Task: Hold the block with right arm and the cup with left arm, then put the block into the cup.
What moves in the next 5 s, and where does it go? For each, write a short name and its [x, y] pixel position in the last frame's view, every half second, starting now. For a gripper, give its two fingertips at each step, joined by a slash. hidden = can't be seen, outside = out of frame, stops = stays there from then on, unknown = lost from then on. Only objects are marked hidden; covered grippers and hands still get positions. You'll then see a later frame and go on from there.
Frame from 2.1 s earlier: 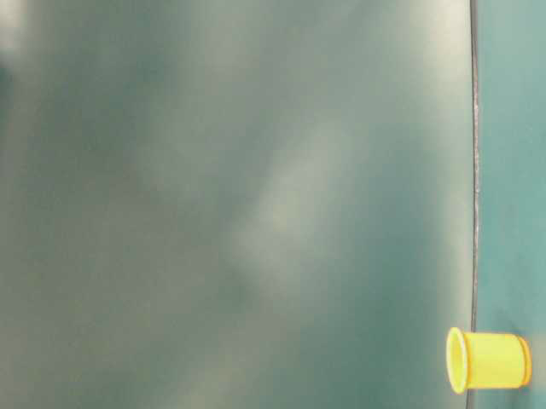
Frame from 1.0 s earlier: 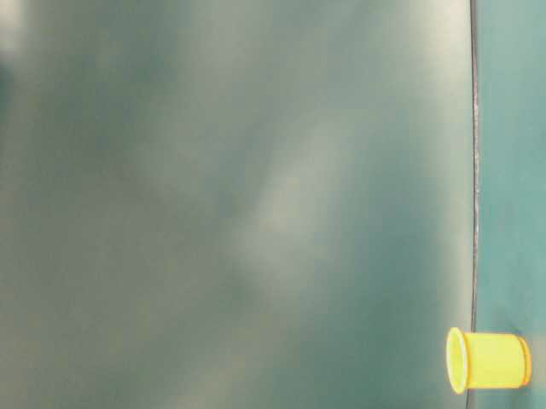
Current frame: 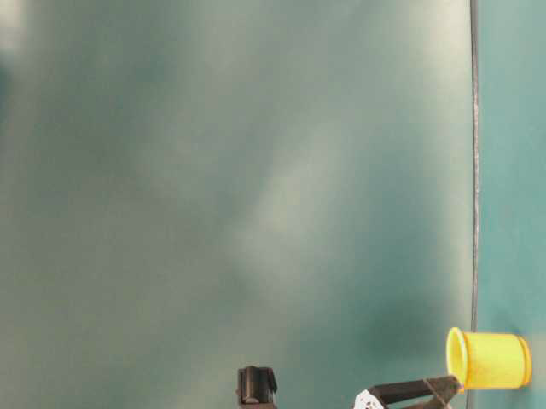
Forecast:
yellow plastic cup: [489, 360] [489, 360] [489, 360] [491, 350] [496, 309] [507, 258] [518, 207] [527, 165] [527, 160] [520, 153] [520, 153]
orange block: hidden hidden hidden hidden hidden hidden hidden hidden [433, 56] [429, 141] [449, 159]
left gripper: outside outside outside outside outside outside outside outside [433, 46]/[420, 56] [427, 135]/[411, 142] [436, 157]/[418, 163]
right gripper: [461, 384]/[451, 379] [511, 387]/[496, 380] [523, 355]/[510, 350] [534, 333]/[522, 328] [540, 296]/[529, 291] [542, 247]/[535, 244] [544, 199]/[541, 196] [544, 159]/[544, 158] [544, 154]/[544, 153] [544, 139]/[544, 139] [544, 138]/[544, 138]

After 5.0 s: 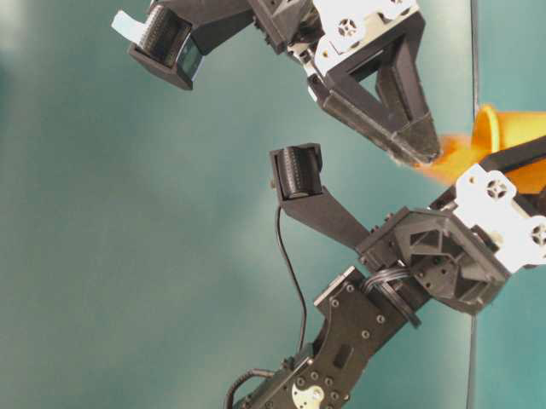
yellow plastic cup: [520, 153] [520, 153] [520, 153] [520, 153] [520, 153] [516, 148] [517, 149] [508, 141] [511, 149] [506, 146] [512, 152]
left gripper: [436, 157]/[418, 163] [439, 156]/[420, 162] [442, 155]/[422, 161] [442, 155]/[422, 161] [442, 155]/[422, 161] [442, 155]/[422, 161] [442, 156]/[422, 162] [434, 160]/[414, 166] [440, 157]/[421, 163] [442, 158]/[422, 164] [401, 182]/[383, 188]
right gripper: [544, 138]/[544, 138] [544, 138]/[544, 138] [544, 138]/[544, 138] [544, 138]/[544, 138] [544, 138]/[544, 138] [544, 131]/[544, 132] [544, 132]/[544, 133] [544, 122]/[543, 124] [544, 129]/[544, 131] [544, 122]/[544, 125] [544, 131]/[544, 132]

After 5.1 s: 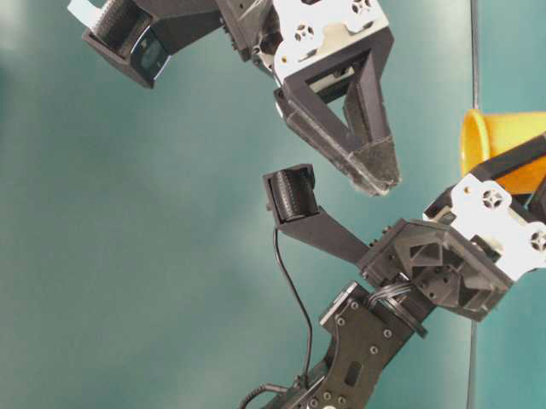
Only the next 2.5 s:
yellow plastic cup: [513, 153] [495, 148] stops
left gripper: [394, 186]/[376, 193] [403, 183]/[384, 188] [407, 181]/[388, 187] stops
right gripper: [544, 132]/[544, 134] [544, 124]/[535, 125] stops

